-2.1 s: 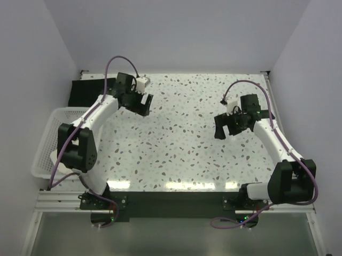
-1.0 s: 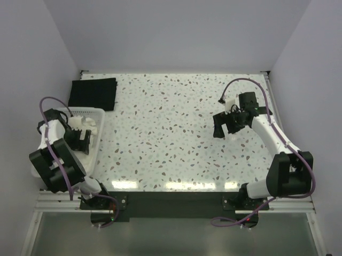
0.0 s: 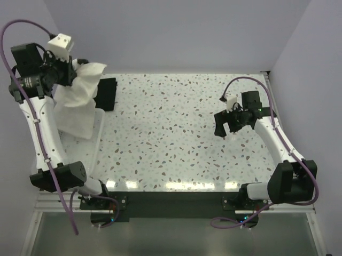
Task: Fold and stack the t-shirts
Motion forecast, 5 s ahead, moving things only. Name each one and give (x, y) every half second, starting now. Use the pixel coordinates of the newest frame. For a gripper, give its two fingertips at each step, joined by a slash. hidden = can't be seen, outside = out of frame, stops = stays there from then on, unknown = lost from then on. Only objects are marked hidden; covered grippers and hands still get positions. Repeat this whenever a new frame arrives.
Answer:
white t-shirt with robot print: (77, 100) (159, 81) (186, 137) (186, 137) (186, 137) (186, 137) (186, 137) (179, 131) (176, 131) (172, 132) (178, 136)
robot's left gripper: (74, 73)/(76, 73) (142, 56)/(147, 61) (134, 99)/(147, 105) (146, 121)/(156, 129) (178, 90)/(183, 101) (204, 108)/(208, 120) (193, 113)/(193, 113) (176, 110)/(176, 110) (167, 113)/(167, 113) (164, 115)/(164, 115) (161, 116)/(161, 116)
robot's right gripper: (215, 134)/(229, 126) (217, 132)/(231, 124) (220, 136)/(234, 129) (223, 138)/(236, 133) (230, 129)/(244, 126) (231, 136)/(245, 134) (225, 142)/(236, 141) (217, 141)/(218, 141) (226, 136)/(226, 136) (208, 129)/(217, 128) (217, 133)/(217, 133)

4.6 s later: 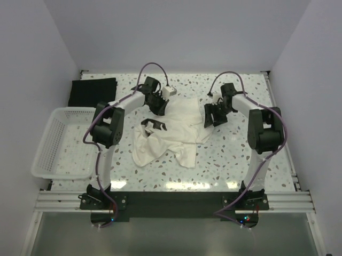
white t-shirt with robot print: (172, 132) (180, 138) (181, 145) (181, 146) (181, 146) (180, 145) (178, 143) (178, 143) (177, 142) (174, 138) (173, 137)
robot's left gripper: (164, 115)/(164, 115) (156, 117)/(156, 117) (144, 123)/(144, 123) (154, 95)/(158, 100) (162, 102)/(167, 108) (151, 102)/(151, 102) (137, 98)/(143, 103) (138, 97)/(147, 101) (135, 99)/(135, 99) (122, 99)/(122, 99) (123, 101)/(123, 101)
robot's right gripper: (205, 127)/(213, 126) (230, 138)/(230, 138) (245, 147)/(245, 147) (240, 139)/(240, 139) (239, 138)/(240, 138) (241, 139)/(242, 139) (237, 136)/(237, 136) (236, 133)/(237, 133) (233, 127)/(233, 127) (235, 119)/(241, 119) (214, 132)/(220, 130)

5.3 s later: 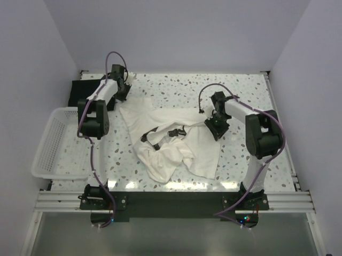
white t-shirt with robot print: (173, 137) (178, 139) (179, 139) (179, 139) (179, 139) (183, 134) (190, 125) (192, 76) (195, 54) (193, 58) (190, 72)
robot's left gripper: (123, 101)/(123, 101) (124, 101)/(124, 101) (130, 102)/(130, 102) (131, 102)/(131, 102) (131, 102)/(131, 102) (132, 103)/(132, 103) (132, 89)/(132, 89) (119, 26)/(119, 26) (124, 5)/(124, 5) outside outside
robot's right gripper: (216, 140)/(219, 138) (226, 138)/(230, 134) (221, 114)/(227, 113) (222, 110)/(229, 109) (221, 111)/(227, 109) (223, 114)/(224, 113) (235, 98)/(235, 98) (260, 43)/(261, 43) (278, 19)/(279, 19) (297, 9)/(298, 9) (318, 5)/(318, 5)

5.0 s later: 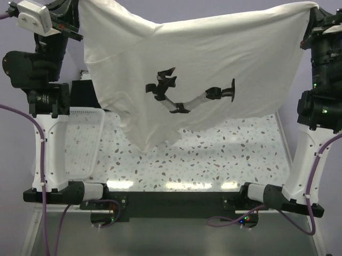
white t-shirt with robot print: (190, 71) (192, 84) (191, 30) (184, 60) (182, 62) (186, 35) (186, 56) (188, 63) (186, 43) (178, 102) (180, 111)
robot's left gripper: outside (113, 4)/(113, 4) outside (129, 54)/(129, 54) (124, 38)/(124, 38) outside outside outside (102, 40)/(102, 40) (128, 127)/(128, 127) (129, 146)/(129, 146)
robot's right gripper: (316, 6)/(317, 6) (276, 14)/(276, 14) outside (240, 62)/(240, 62) (246, 48)/(246, 48) outside outside outside (257, 42)/(257, 42) (236, 108)/(236, 108) (238, 138)/(238, 138)

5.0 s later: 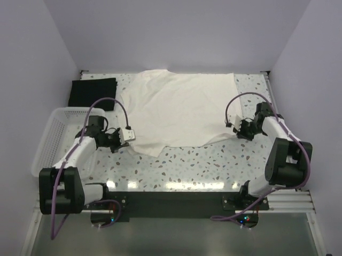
white t-shirt with robot print: (180, 111) (180, 114) (180, 116) (182, 119) (183, 122) stops
robot's left gripper: (129, 145)/(129, 145) (129, 153)/(128, 161) (153, 155)/(153, 156) (167, 167)/(167, 168) (182, 134)/(182, 138) (191, 125)/(192, 128) (185, 126)/(187, 129) (183, 127)/(184, 130) (177, 127)/(179, 130) (174, 129)/(176, 133) (155, 120)/(158, 124)
robot's right gripper: (238, 136)/(238, 136) (242, 145)/(244, 132) (239, 135)/(241, 131) (242, 140)/(244, 137) (251, 142)/(256, 140) (250, 150)/(252, 150) (250, 150)/(252, 150) (250, 147)/(252, 147) (252, 151)/(253, 151) (256, 155)/(258, 154) (243, 132)/(245, 131)

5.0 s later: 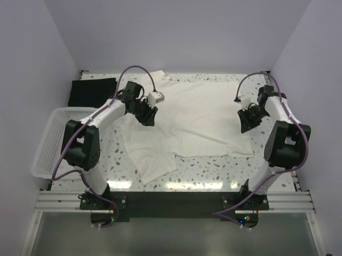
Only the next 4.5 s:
white t-shirt with robot print: (184, 123) (184, 125) (185, 133) (185, 137) stops
robot's left gripper: (152, 122)/(155, 125) (133, 151)/(136, 155) (134, 163)/(135, 167) (142, 141)/(143, 145) (141, 99)/(145, 102) (137, 80)/(146, 83) (137, 79)/(146, 83) (138, 85)/(147, 88) (135, 83)/(145, 86) (134, 84)/(143, 87)
robot's right gripper: (242, 132)/(244, 131) (244, 146)/(245, 145) (248, 160)/(249, 159) (248, 139)/(252, 136) (234, 116)/(238, 115) (235, 94)/(243, 94) (231, 90)/(240, 91) (232, 90)/(239, 91) (236, 91)/(236, 91) (236, 91)/(236, 91)

